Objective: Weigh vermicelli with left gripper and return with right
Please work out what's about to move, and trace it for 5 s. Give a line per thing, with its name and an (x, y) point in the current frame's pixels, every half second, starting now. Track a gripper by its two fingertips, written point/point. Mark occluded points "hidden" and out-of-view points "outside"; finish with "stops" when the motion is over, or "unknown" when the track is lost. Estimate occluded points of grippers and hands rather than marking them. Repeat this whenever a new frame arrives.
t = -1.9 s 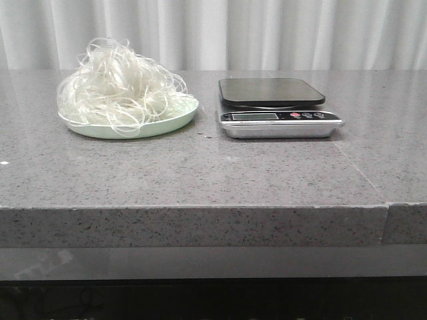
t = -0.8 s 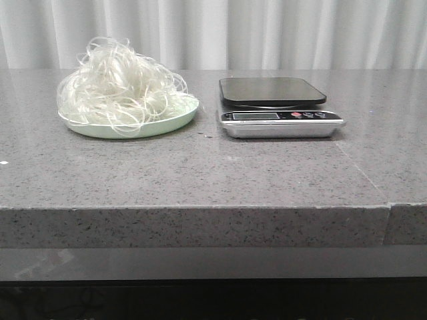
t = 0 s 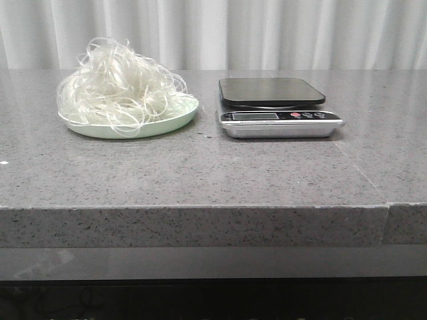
white vermicelli bundle: (123, 90) (123, 90) (123, 90) (123, 90) (124, 92) (125, 94) (127, 92) (176, 35) (249, 18) (279, 58) (279, 60)
left gripper: outside outside outside outside (130, 76)/(79, 71) (133, 81)/(87, 77) (119, 80)/(105, 79) outside outside (290, 25)/(275, 23) outside

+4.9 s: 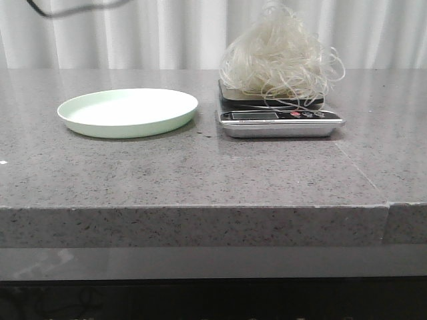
white vermicelli bundle: (279, 60) (279, 60) (279, 60) (279, 60) (279, 60) (279, 61) (278, 65) (277, 69) (241, 24) (182, 43) (127, 79)
right gripper: outside outside outside outside outside outside outside (264, 47)/(283, 47) outside outside (109, 33)/(125, 34)

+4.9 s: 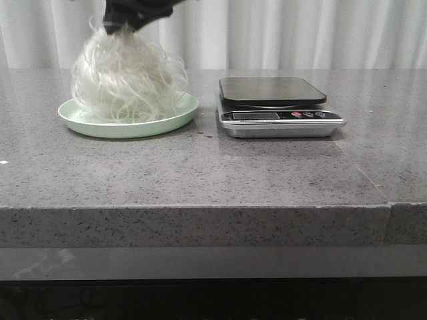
white vermicelli bundle: (127, 79) (126, 82) (125, 85) stops

